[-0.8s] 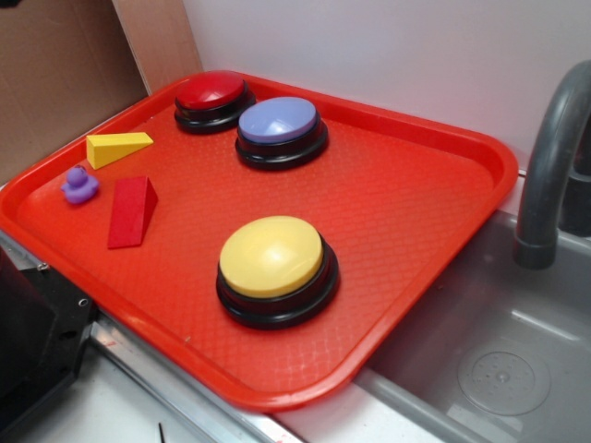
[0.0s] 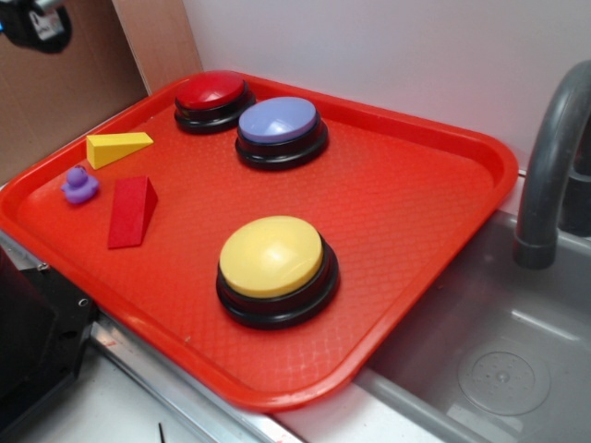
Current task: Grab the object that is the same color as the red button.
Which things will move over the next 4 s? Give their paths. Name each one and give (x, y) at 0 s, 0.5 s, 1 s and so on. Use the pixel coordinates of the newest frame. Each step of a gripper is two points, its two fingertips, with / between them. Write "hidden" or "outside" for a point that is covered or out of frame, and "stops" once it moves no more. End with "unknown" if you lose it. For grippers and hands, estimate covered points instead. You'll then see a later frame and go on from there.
red wedge block: (132, 210) (132, 210) (132, 210) (132, 210) (132, 210) (134, 210) (141, 208) (87, 140) (24, 30)
robot's right gripper: (0, 43)/(52, 58) (41, 104)/(103, 108) (70, 140)/(142, 134) (76, 179)/(148, 162) (98, 208)/(162, 197) (108, 230)/(172, 223) (124, 221)/(172, 218) (82, 154)/(124, 151) (37, 47)/(80, 41)

